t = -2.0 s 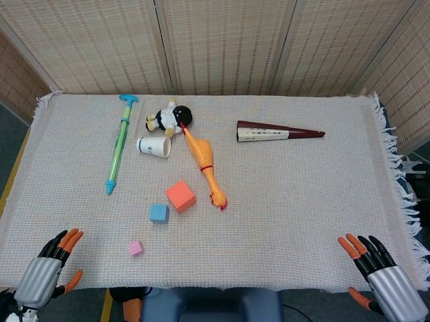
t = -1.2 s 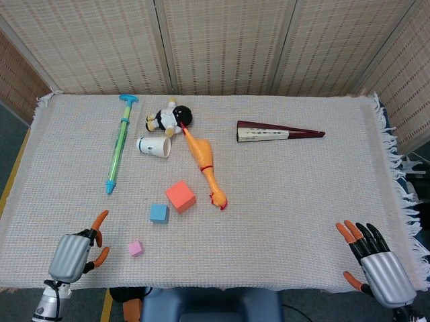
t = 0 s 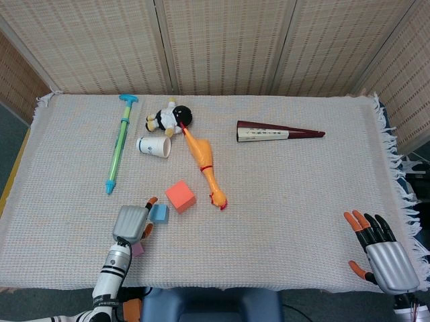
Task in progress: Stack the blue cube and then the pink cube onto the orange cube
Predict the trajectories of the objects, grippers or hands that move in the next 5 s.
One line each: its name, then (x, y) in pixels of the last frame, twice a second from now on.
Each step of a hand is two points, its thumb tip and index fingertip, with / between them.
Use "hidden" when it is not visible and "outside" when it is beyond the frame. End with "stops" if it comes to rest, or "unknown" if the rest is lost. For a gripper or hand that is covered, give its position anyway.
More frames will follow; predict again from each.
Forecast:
blue cube: (159, 214) (159, 214) (161, 213) (156, 210) (165, 201) (177, 196) (177, 193) stops
left robot hand: (151, 224)/(157, 199) (154, 223)/(159, 199) (156, 221)/(159, 201) (151, 219)/(154, 198) (160, 209)/(164, 188) (171, 204)/(178, 183) (172, 203)/(175, 180) (175, 203)/(177, 179) (171, 200)/(173, 176) (172, 200)/(175, 177) (173, 201)/(177, 178)
right robot hand: (349, 262)/(345, 213) (353, 260)/(349, 211) (353, 260)/(349, 211) (352, 261)/(347, 212) (353, 261)/(349, 211) stops

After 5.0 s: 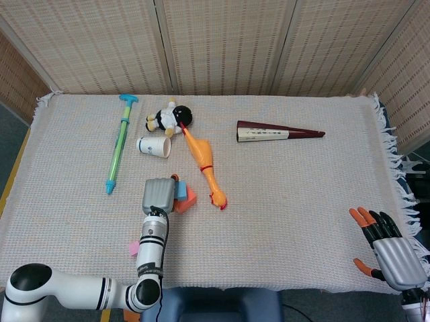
left robot hand: (173, 201)/(177, 178) (173, 199)/(177, 176) (175, 200)/(178, 177) (173, 199)/(176, 177) (172, 199)/(175, 176) (172, 201)/(176, 170) (179, 206)/(182, 174) (162, 247)/(167, 216) (154, 258)/(159, 230) (140, 257)/(143, 234) (136, 255)/(136, 237)
right robot hand: (354, 259)/(350, 209) (354, 259)/(350, 210) (354, 260)/(350, 210) (354, 260)/(349, 210) (354, 259)/(350, 209) (354, 259)/(350, 210) (354, 260)/(349, 211) (351, 263)/(345, 214) (349, 265)/(341, 215) stops

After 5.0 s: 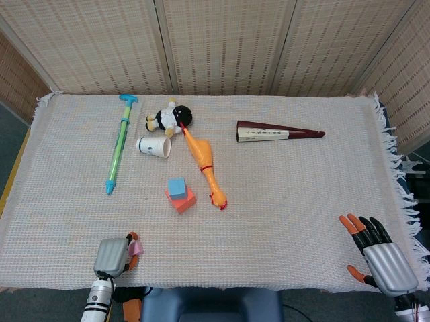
pink cube: (136, 248) (134, 248) (129, 239) (132, 221) (154, 201) (160, 185) (171, 184) hidden hidden hidden hidden
left robot hand: (136, 255)/(136, 237) (134, 255)/(133, 237) (128, 246)/(129, 228) (131, 228)/(134, 209) (153, 209)/(156, 188) (159, 193)/(163, 171) (170, 191)/(175, 170) (174, 191)/(180, 171) stops
right robot hand: (347, 266)/(339, 217) (347, 266)/(339, 217) (347, 266)/(339, 216) (349, 263)/(342, 214) (351, 259)/(347, 210) (357, 255)/(355, 205) (359, 254)/(358, 203) stops

